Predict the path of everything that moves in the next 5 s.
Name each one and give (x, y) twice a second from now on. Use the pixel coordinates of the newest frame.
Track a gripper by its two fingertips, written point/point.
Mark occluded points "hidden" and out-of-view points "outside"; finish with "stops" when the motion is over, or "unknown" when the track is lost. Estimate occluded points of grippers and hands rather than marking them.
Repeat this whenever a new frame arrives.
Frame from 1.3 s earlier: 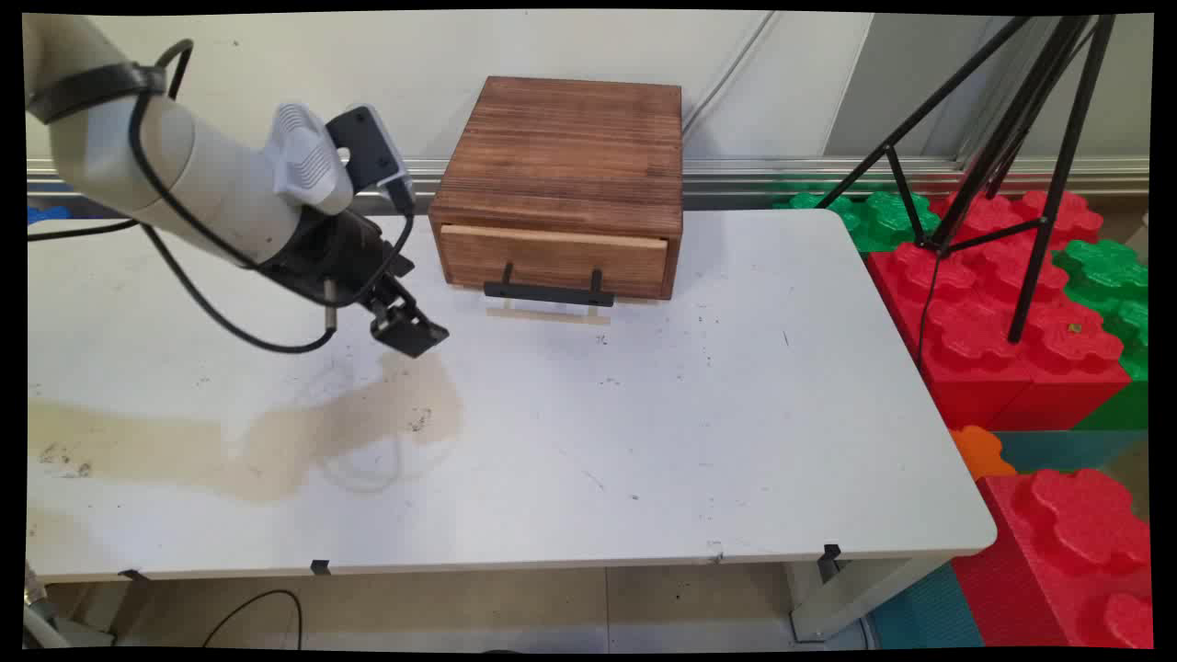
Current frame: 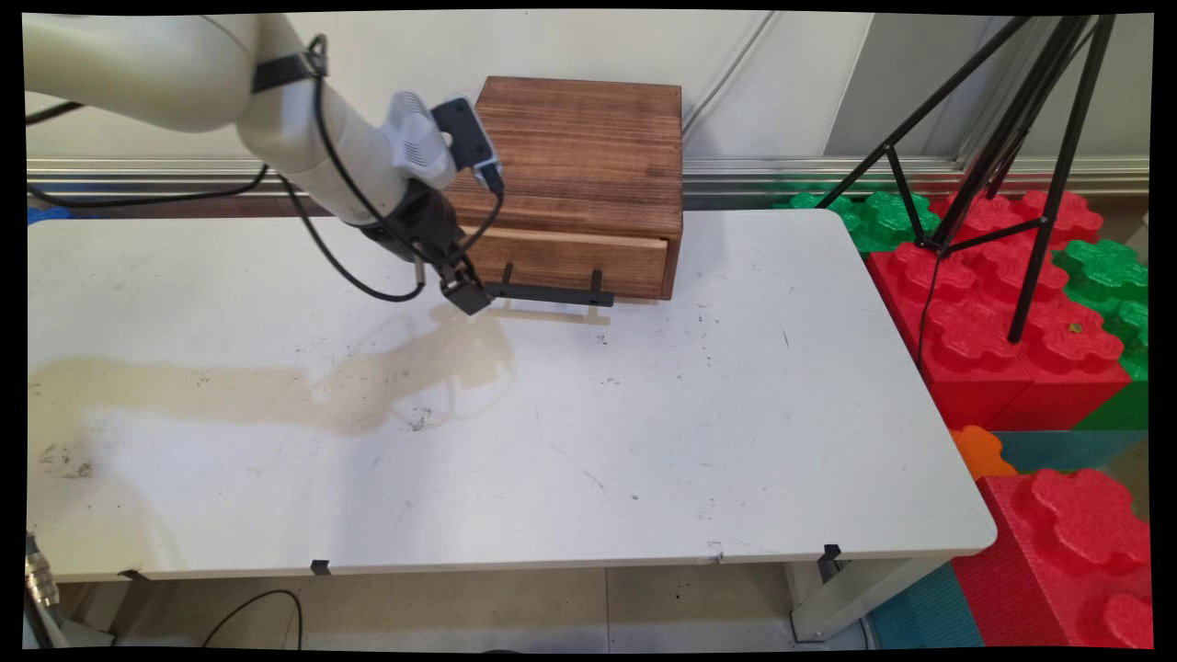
wooden drawer with black handle: (565, 195) (565, 195) (565, 195) (565, 197) (564, 202) (560, 215) (556, 236) (552, 257) (548, 278) (543, 300) (541, 318)
blue packet: hidden hidden hidden hidden hidden hidden (577, 246) (574, 263) (571, 280) (568, 298) (566, 313)
robot gripper: (486, 305)/(462, 246) (517, 317)/(494, 258) (541, 331)/(522, 272) (552, 345)/(535, 285) (559, 359)/(543, 298) (557, 379)/(543, 316) (546, 410)/(533, 344) (535, 442)/(524, 371) (527, 476)/(519, 400) (518, 509)/(512, 428) (508, 537)/(504, 452)

